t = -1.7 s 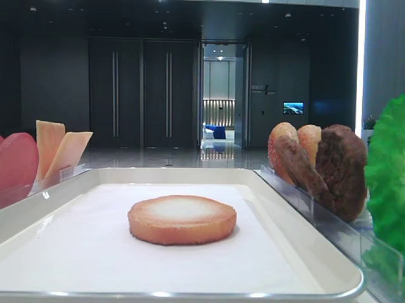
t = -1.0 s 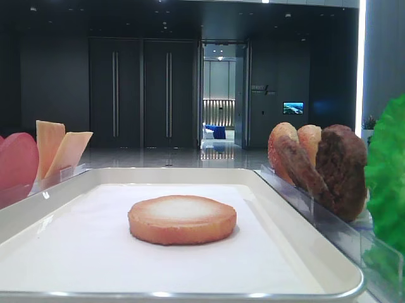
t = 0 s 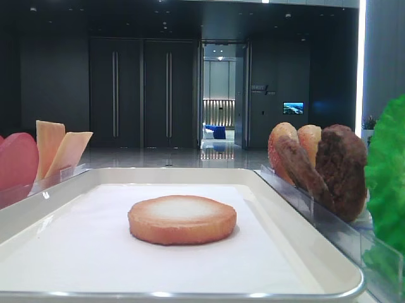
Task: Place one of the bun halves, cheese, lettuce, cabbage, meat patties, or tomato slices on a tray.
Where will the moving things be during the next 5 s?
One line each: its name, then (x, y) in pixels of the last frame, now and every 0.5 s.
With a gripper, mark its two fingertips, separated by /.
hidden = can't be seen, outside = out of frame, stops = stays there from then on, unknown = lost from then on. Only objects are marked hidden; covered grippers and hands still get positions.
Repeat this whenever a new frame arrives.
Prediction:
green lettuce leaf: (400, 172) (400, 172) (400, 172) (400, 172) (400, 172) (400, 172) (400, 172) (402, 173) (378, 92) (323, 50) (152, 28)
robot's right gripper: outside outside outside outside (389, 61)/outside (365, 77)/outside (331, 134)/outside (387, 140)/(392, 140) (347, 18)/(351, 19) outside outside

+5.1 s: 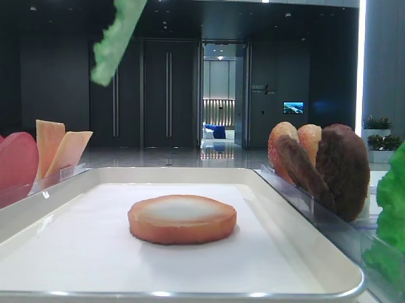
green lettuce leaf: (121, 24) (132, 71) (143, 119) (155, 163) (167, 193) (172, 207) stops
robot's right gripper: outside (90, 53)/(93, 56) (93, 108)/(96, 109) (119, 118)/(121, 120) (114, 119)/(154, 141) (169, 100)/(226, 124) (281, 43)/(339, 61) outside outside stops

